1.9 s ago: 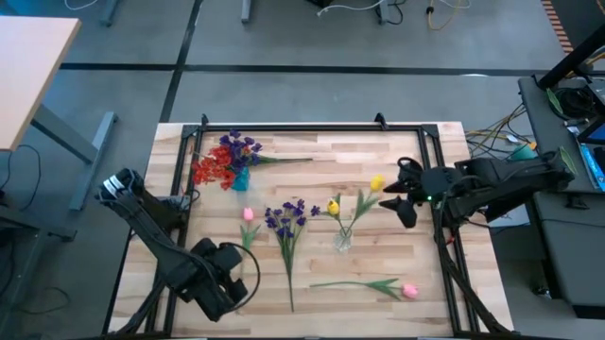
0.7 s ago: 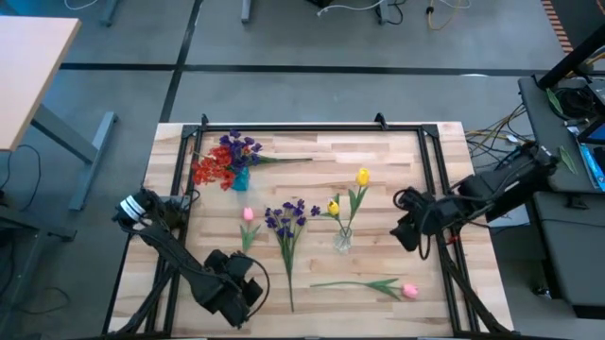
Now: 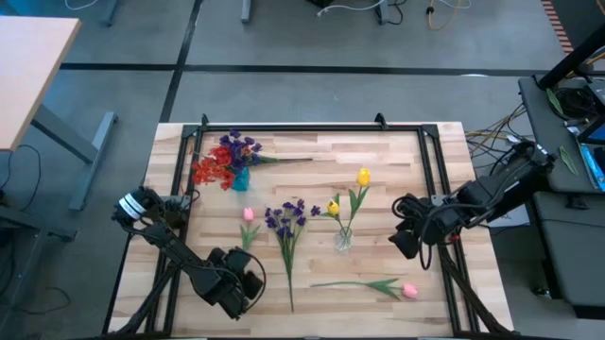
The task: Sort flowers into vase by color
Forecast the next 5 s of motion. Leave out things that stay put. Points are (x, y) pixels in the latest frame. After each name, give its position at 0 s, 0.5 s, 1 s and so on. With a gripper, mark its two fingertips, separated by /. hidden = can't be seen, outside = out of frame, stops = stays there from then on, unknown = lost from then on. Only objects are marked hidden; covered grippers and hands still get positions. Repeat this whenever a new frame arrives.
pink tulip: (248, 241) (259, 245) (290, 274) (321, 304) (322, 293) (322, 281) (333, 255) (364, 220) (367, 209) stops
robot's left gripper: (240, 262)/(250, 270) (243, 266)/(243, 266) (260, 275)/(260, 275) (300, 297)/(300, 297) (305, 285)/(305, 285) (307, 279)/(307, 279) (307, 261)/(307, 273) (296, 244)/(300, 261) (286, 241)/(293, 253) (284, 247)/(295, 259) (289, 251)/(301, 263)
robot's right gripper: (389, 240)/(396, 230) (391, 249)/(396, 237) (381, 263)/(383, 249) (341, 305)/(337, 286) (322, 293)/(323, 273) (311, 282)/(311, 270) (323, 259)/(323, 258) (359, 225)/(359, 224) (364, 210)/(364, 209) (361, 211)/(361, 211) (360, 213)/(361, 211)

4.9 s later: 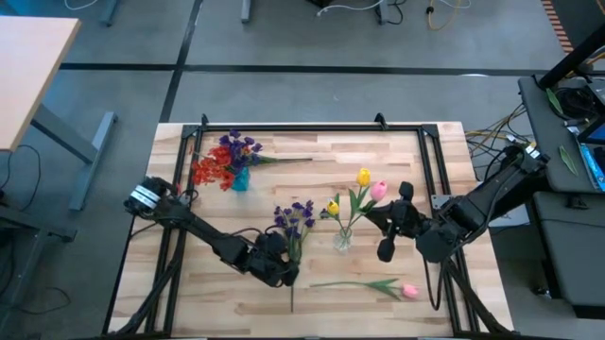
pink tulip: (363, 211) (358, 209) (358, 211) (360, 217) (350, 217) (335, 220) (330, 224) stops
purple flower bunch: (294, 234) (295, 234) (299, 234) (291, 228) (276, 196) (255, 155) (239, 154) (226, 174) (227, 161) (223, 149) (218, 140)
orange flower bunch: (214, 169) (214, 169) (214, 169) (214, 169) (214, 169) (214, 169) (214, 169) (214, 169) (207, 160) (204, 153) (205, 150)
robot's left gripper: (288, 250)/(300, 262) (288, 250)/(299, 262) (287, 253)/(291, 257) (274, 247)/(274, 247) (265, 218)/(265, 218) (241, 176)/(241, 177) (237, 178)/(237, 178) (241, 185)/(241, 185) (237, 169)/(237, 169) (230, 158)/(230, 158) (226, 148)/(226, 148)
robot's right gripper: (361, 211)/(361, 211) (358, 221)/(363, 208) (359, 227)/(363, 213) (360, 233)/(363, 218) (360, 233)/(363, 218) (360, 233)/(363, 218) (358, 223)/(362, 208) (348, 207)/(352, 191) (347, 208)/(350, 192) (345, 201)/(350, 186) (344, 194)/(349, 180)

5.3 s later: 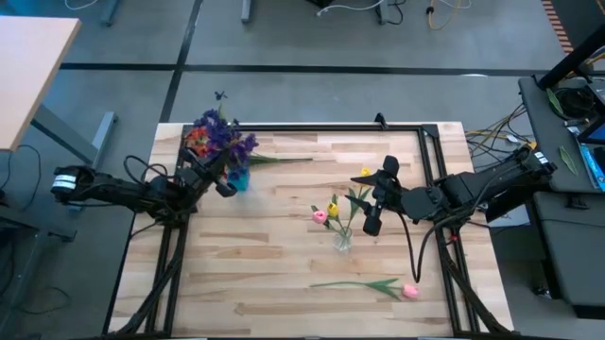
purple flower bunch: (218, 139) (221, 139) (223, 140) (224, 139) (224, 138) (225, 139) (224, 142) (222, 152) (219, 160) stops
orange flower bunch: (205, 149) (205, 147) (206, 147) (207, 146) (207, 145) (208, 144) (209, 143) (209, 141) stops
robot's left gripper: (228, 148)/(228, 148) (229, 146)/(229, 146) (230, 148)/(230, 148) (231, 148)/(231, 148) (229, 145)/(231, 147) (229, 145)/(232, 148) (225, 144)/(233, 150) (216, 147)/(231, 155) (209, 154)/(228, 162) (212, 158)/(231, 167) (214, 158)/(225, 164)

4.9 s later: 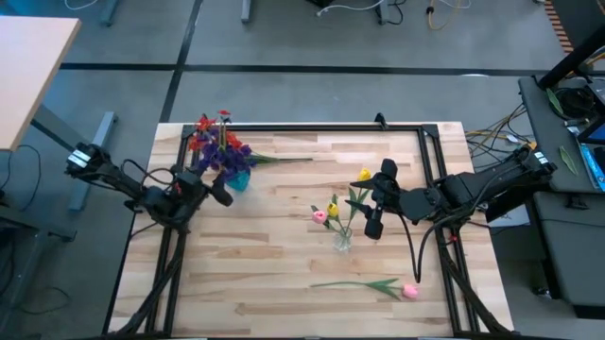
robot's left gripper: (213, 158)/(227, 165) (221, 162)/(222, 162) (225, 165)/(225, 165) (221, 162)/(228, 166) (213, 154)/(227, 162) (207, 143)/(221, 152) (199, 131)/(216, 141) (191, 118)/(207, 126) (199, 103)/(202, 105) (242, 184)/(242, 184) (232, 202)/(232, 202)

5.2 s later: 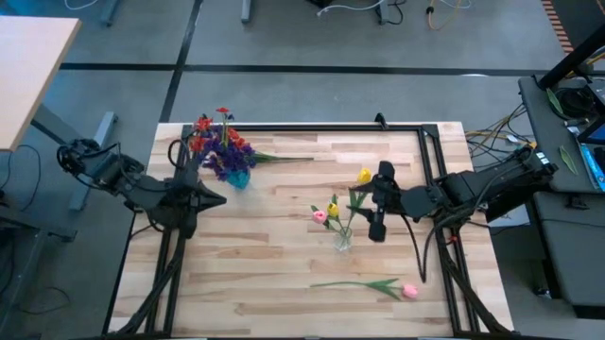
red flower bunch: (251, 154) (251, 154) (251, 154) (251, 154) (251, 154) (251, 154) (251, 154) (251, 154) (252, 146) (274, 142) (303, 146)
robot's left gripper: (227, 200)/(227, 200) (218, 176)/(218, 176) (215, 167)/(215, 167) (216, 171)/(216, 171) (214, 164)/(214, 164) stops
robot's right gripper: (346, 204)/(348, 190) (350, 136)/(358, 124) (342, 103)/(347, 92) (339, 138)/(342, 129) (334, 147)/(338, 138) (321, 155)/(324, 147) (311, 159)/(314, 151) (307, 159)/(311, 152) (309, 160)/(310, 157) (319, 161)/(319, 161) (370, 173)/(370, 173)

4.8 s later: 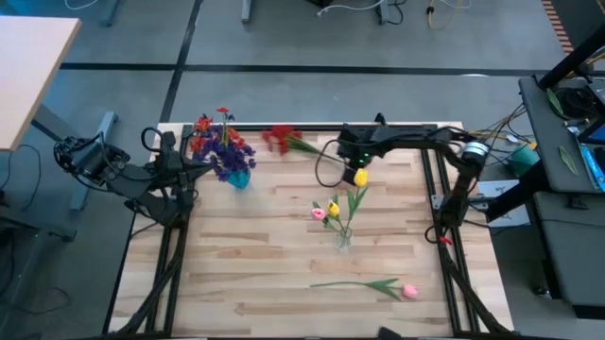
red flower bunch: (295, 144) (316, 151) (336, 158) (353, 163) (350, 149) (376, 83) (374, 74) (373, 76) (340, 91) (301, 118) (294, 149)
robot's left gripper: (215, 166)/(215, 166) (215, 166)/(215, 166) (220, 167)/(220, 167) (219, 163)/(219, 163) (220, 160)/(220, 160) (233, 192)/(235, 204) (233, 237)/(236, 249) (254, 246)/(254, 247) (247, 223)/(247, 223) (240, 203)/(240, 208) (256, 186)/(260, 203)
robot's right gripper: (351, 165)/(351, 165) (391, 195)/(391, 195) (382, 187)/(389, 182) (359, 179)/(367, 173) (362, 164)/(362, 163) (383, 107)/(383, 106) (373, 101)/(373, 100) (351, 97)/(351, 96) (308, 111)/(308, 110) (282, 135)/(282, 134) (280, 179)/(280, 178)

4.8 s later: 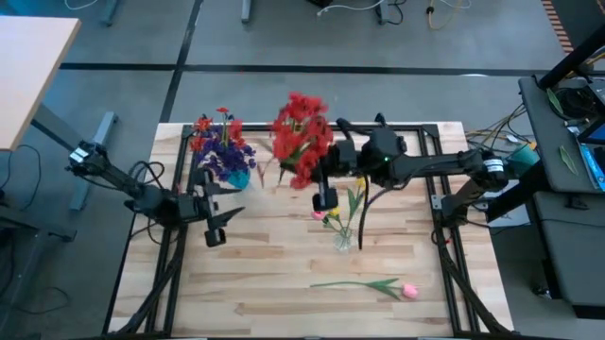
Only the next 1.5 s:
red flower bunch: (298, 142) (288, 160) (277, 178) (271, 189)
robot's left gripper: (242, 191)/(245, 206) (272, 193)/(276, 210) (279, 198)/(279, 199) (278, 193)/(278, 193)
robot's right gripper: (282, 162)/(282, 161) (274, 193)/(274, 192) (273, 194)/(272, 193) (267, 192)/(267, 180)

